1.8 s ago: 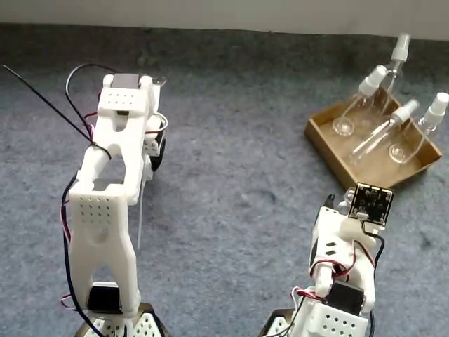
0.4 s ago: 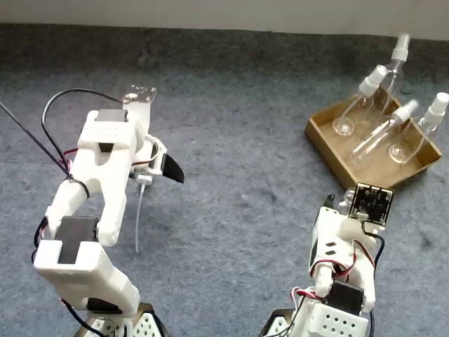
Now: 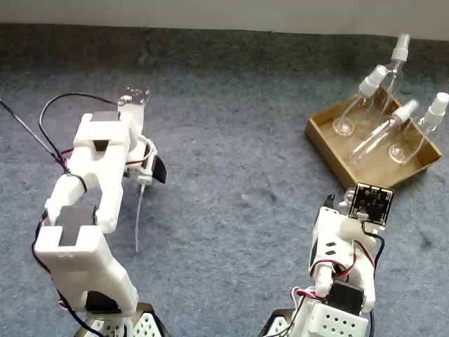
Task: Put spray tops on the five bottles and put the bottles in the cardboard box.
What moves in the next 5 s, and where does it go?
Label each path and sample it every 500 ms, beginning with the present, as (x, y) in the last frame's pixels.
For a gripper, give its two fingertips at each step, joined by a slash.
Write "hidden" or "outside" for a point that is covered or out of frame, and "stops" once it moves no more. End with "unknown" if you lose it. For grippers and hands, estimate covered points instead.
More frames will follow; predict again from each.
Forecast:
white spray top with tube: (144, 188) (144, 188) (135, 187) (129, 143) (163, 103) (173, 78) (190, 80) (226, 99) (245, 114) (233, 121) (236, 130)
clear plastic bottle: (342, 209) (342, 209) (342, 209) (321, 202) (284, 190) (249, 189) (243, 188) stops
left gripper: (126, 178)/(164, 183) (126, 179)/(156, 185) (127, 179)/(145, 183) (122, 133)/(141, 135) (153, 100)/(177, 103) (162, 68)/(191, 76) (175, 69)/(208, 73) (214, 85)/(244, 97) (233, 98)/(262, 114) (221, 104)/(251, 121) (226, 115)/(254, 131)
right gripper: (332, 194)/(360, 197) (332, 194)/(360, 197) (332, 194)/(360, 197) (305, 191)/(335, 188) (266, 175)/(296, 168) (227, 176)/(253, 161) (220, 173)/(245, 159) (221, 177)/(247, 162) stops

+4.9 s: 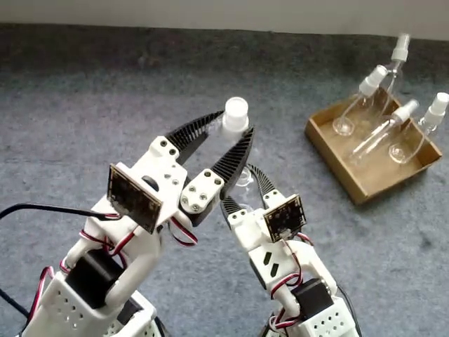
white spray top with tube: (236, 126) (240, 146) (243, 165) (249, 168) (248, 170) (250, 171) (253, 173) stops
clear plastic bottle: (243, 191) (243, 191) (243, 192) (248, 191) (250, 191) (251, 192) stops
left gripper: (224, 110)/(253, 127) (230, 133)/(255, 148) (236, 155)/(257, 170) (242, 159)/(264, 171) (241, 161)/(263, 173) (244, 162)/(265, 174) (247, 162)/(267, 176) (247, 163)/(267, 177) (242, 165)/(265, 181) (233, 163)/(262, 183) (216, 162)/(249, 183)
right gripper: (220, 179)/(247, 164) (220, 180)/(247, 165) (220, 181)/(248, 166) (227, 176)/(255, 165) (229, 175)/(257, 164) (230, 176)/(258, 165) (230, 176)/(258, 165) (231, 177)/(259, 164) (232, 177)/(258, 163) stops

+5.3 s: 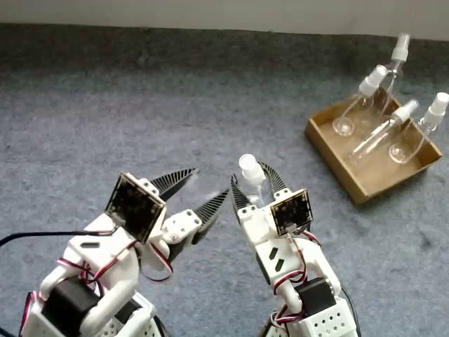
white spray top with tube: (253, 175) (258, 173) (296, 165) (357, 154) (381, 145) (403, 137) (418, 136) (418, 128) (405, 125) (401, 129) (398, 134)
clear plastic bottle: (254, 192) (259, 190) (294, 182) (350, 169) (372, 163) (392, 157) (403, 156) (403, 149) (390, 144) (386, 148) (383, 153)
left gripper: (199, 168)/(229, 189) (136, 172)/(149, 176) (115, 185)/(128, 187) (130, 206)/(140, 207) (133, 217)/(143, 218) (136, 227)/(145, 228) stops
right gripper: (234, 174)/(259, 162) (239, 171)/(265, 160) (276, 159)/(305, 152) (335, 139)/(371, 140) (360, 135)/(395, 139) (382, 133)/(417, 139) (394, 132)/(426, 144) (396, 125)/(425, 139) (384, 124)/(413, 136) (379, 128)/(408, 139) (378, 134)/(409, 144)

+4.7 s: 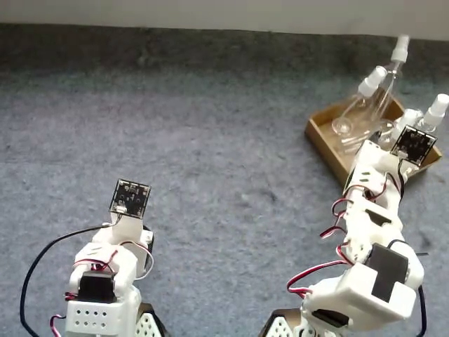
clear plastic bottle: (384, 151) (382, 155) (383, 162) stops
left gripper: (136, 227)/(145, 228) (136, 227)/(145, 228) (136, 227)/(145, 228) (136, 227)/(145, 228) (138, 241)/(147, 242) stops
right gripper: (378, 131)/(407, 141) (377, 137)/(412, 147) (376, 138)/(417, 150) (380, 145)/(422, 158) (340, 146)/(384, 151) (320, 168)/(351, 170) (300, 190)/(317, 189) (288, 206)/(297, 206) (282, 226)/(290, 226) (280, 233)/(289, 232) (281, 236)/(289, 236)

